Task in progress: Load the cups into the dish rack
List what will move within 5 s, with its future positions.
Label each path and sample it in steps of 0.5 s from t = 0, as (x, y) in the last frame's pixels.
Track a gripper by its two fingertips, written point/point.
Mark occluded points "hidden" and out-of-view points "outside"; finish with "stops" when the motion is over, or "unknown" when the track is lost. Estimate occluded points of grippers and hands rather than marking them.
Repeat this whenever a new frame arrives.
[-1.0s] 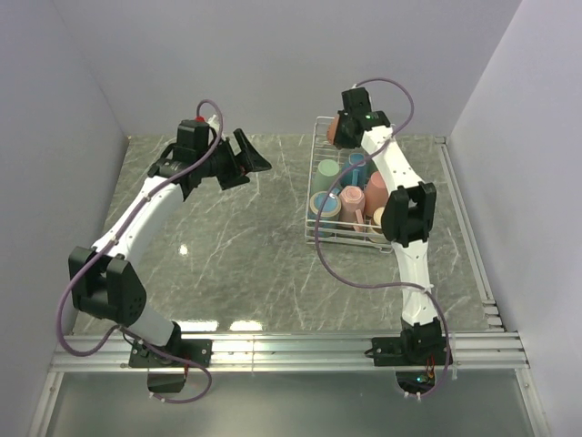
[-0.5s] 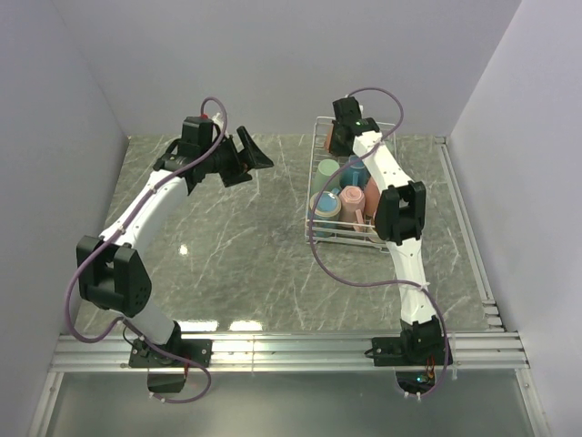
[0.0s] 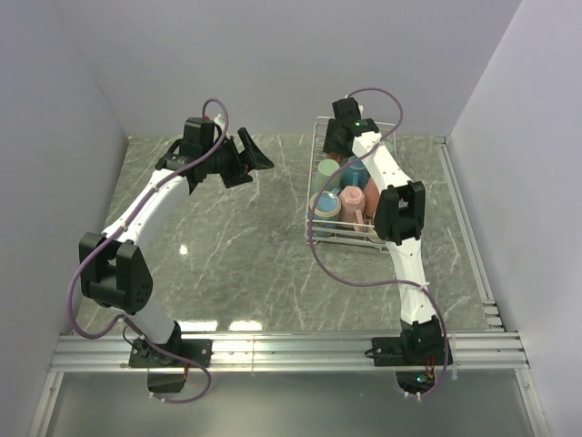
robot's left gripper: (252, 178)/(272, 165) (252, 178)/(272, 164) (251, 176)/(271, 162) (268, 164)/(290, 151) (245, 123)/(273, 113) (163, 184)/(193, 174) (163, 214)/(192, 207) (167, 209)/(196, 204) stops
robot's right gripper: (328, 153)/(344, 156) (328, 141)/(348, 145) (353, 115)/(378, 121) (368, 185)/(395, 190) (369, 210)/(397, 213) (363, 224)/(389, 226) (364, 229)/(390, 229) (381, 209)/(412, 214) (380, 202)/(409, 208) (384, 198)/(412, 205) (409, 183)/(438, 198)

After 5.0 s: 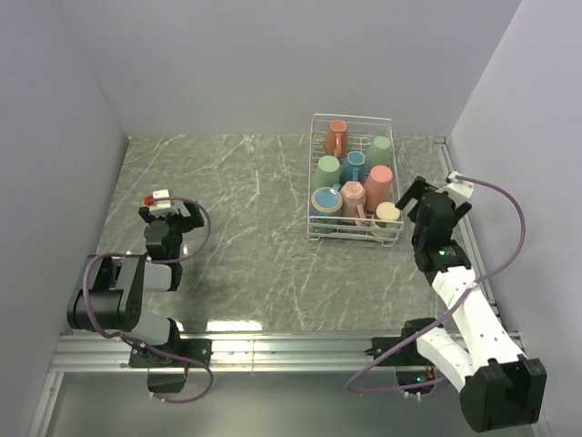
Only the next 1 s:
robot's right gripper: (411, 192)/(440, 208) (383, 216)/(409, 228) (387, 234)/(410, 246)

